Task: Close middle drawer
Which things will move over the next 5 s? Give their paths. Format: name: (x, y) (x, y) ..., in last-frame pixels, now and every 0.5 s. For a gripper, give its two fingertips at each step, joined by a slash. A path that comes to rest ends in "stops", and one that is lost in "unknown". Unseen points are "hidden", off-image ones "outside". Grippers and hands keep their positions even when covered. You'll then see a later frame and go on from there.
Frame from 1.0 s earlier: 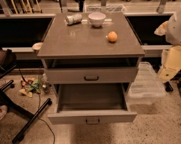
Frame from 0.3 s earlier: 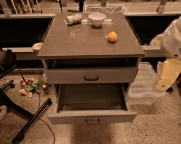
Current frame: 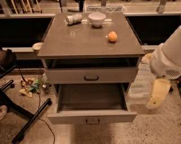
robot gripper: (142, 60)/(148, 107) (140, 64)/(145, 111) (138, 67)/(144, 112) (134, 78)/(137, 120) (129, 89)/(130, 128) (124, 99)/(125, 135) (119, 108)/(122, 139) (116, 117)/(119, 139) (114, 123)/(115, 131) (113, 122)/(114, 128) (112, 123)/(113, 128)

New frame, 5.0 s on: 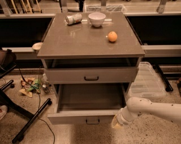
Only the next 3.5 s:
grey drawer with black handle: (92, 104) (92, 104) (92, 102) (92, 101) (92, 97) (92, 93) (92, 90) (92, 89)
robot gripper: (112, 123)/(113, 128) (112, 123)/(113, 128) (112, 119)/(114, 131) (112, 114)/(116, 134) (113, 105)/(117, 132) (112, 99)/(114, 122) (112, 95)/(114, 118) (113, 92)/(115, 117)

